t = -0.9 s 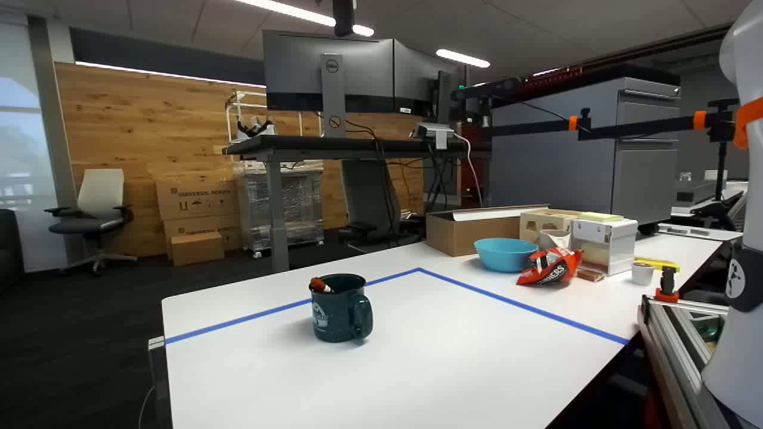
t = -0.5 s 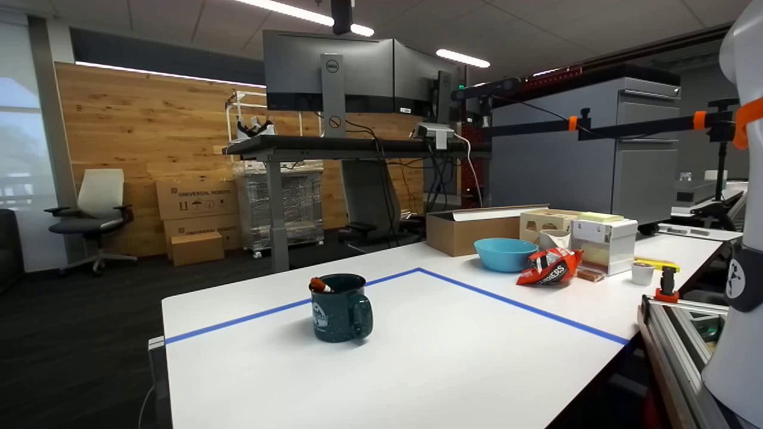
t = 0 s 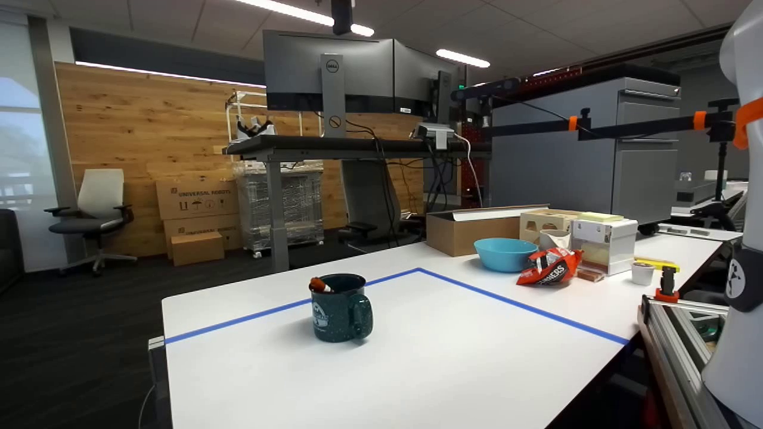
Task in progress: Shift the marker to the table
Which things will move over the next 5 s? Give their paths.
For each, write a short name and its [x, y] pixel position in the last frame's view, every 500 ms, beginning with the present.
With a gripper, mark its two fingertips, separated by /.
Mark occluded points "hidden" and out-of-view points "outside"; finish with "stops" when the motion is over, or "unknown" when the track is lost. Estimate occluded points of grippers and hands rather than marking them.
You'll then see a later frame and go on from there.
gripper: [343, 33]/outside [324, 102]/[299, 99] [298, 156]/[279, 163] [310, 171]/[297, 176] [316, 205]/[310, 209] [333, 225]/[330, 231] [323, 237]/[329, 242] [318, 243]/[329, 248] [319, 251]/[334, 258] [323, 254]/[339, 261] [335, 268]/[348, 275]

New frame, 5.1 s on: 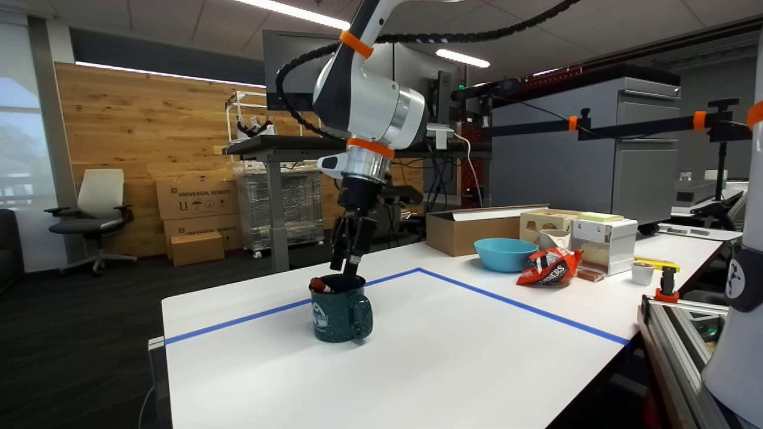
marker with red-brown cap: [334, 302] [334, 302] [334, 302] [334, 302] [334, 302] [326, 282] [323, 256] [326, 259] [333, 294] [344, 337] [361, 381]
gripper: [336, 270]/[350, 277] [329, 279]/[342, 285] [325, 278]/[337, 284] [329, 283]/[338, 288] [329, 295]/[336, 299] [321, 287]/[325, 289] [317, 254]/[321, 256] [320, 254]/[326, 256] [324, 292]/[332, 296] [337, 352]/[348, 357] [361, 387]/[377, 393]

